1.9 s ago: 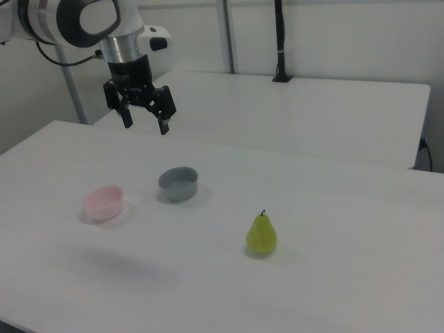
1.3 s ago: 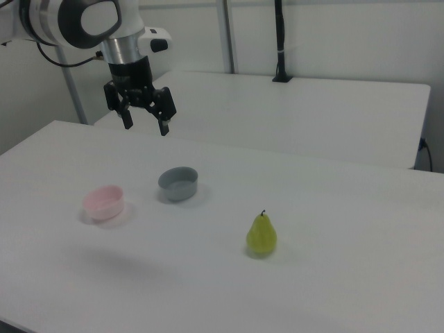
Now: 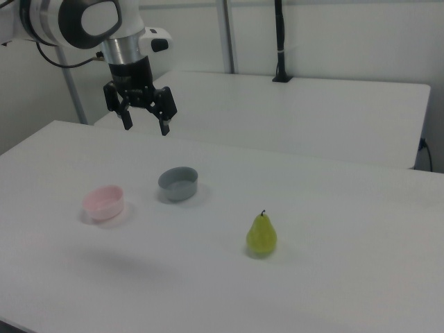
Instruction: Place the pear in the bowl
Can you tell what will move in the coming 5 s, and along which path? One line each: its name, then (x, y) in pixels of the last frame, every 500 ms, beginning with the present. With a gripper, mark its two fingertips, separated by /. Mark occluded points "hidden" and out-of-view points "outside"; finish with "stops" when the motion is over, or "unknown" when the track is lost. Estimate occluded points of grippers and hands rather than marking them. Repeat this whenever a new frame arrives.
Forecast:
green pear: (262, 236) (262, 236) (262, 236) (262, 236) (262, 236) (262, 236) (260, 235) (257, 235) (245, 210) (220, 181) (182, 152)
gripper: (165, 134)/(131, 129) (172, 134)/(134, 134) (198, 140)/(159, 143) (241, 158)/(203, 160) (262, 183)/(225, 182) (271, 216)/(236, 213) (274, 231)/(240, 228) (268, 234)/(247, 232) (264, 213)/(242, 212) (231, 177)/(209, 175) (195, 152)/(172, 148)

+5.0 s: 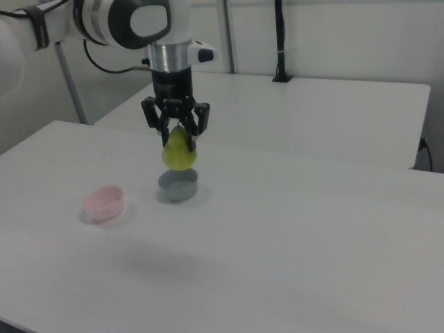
green pear: (179, 150) (142, 140) (108, 132) (103, 144) (98, 157) (98, 172) (100, 185) (101, 190) (103, 194) stops
gripper: (193, 150)/(170, 147) (151, 127)/(128, 125) (119, 132)/(98, 129) (112, 143)/(92, 140) (105, 156)/(86, 153) (105, 172)/(88, 169) (108, 186)/(91, 183) (107, 192)/(91, 190) (112, 192)/(87, 189) (110, 182)/(83, 179) (113, 163)/(85, 159)

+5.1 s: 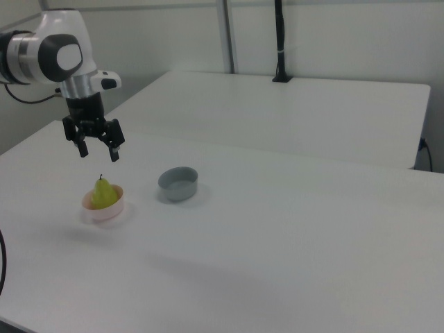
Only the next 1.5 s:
gripper: (115, 161)/(87, 157) (126, 147)/(99, 141) (157, 143)/(127, 136) (175, 139)/(141, 134)

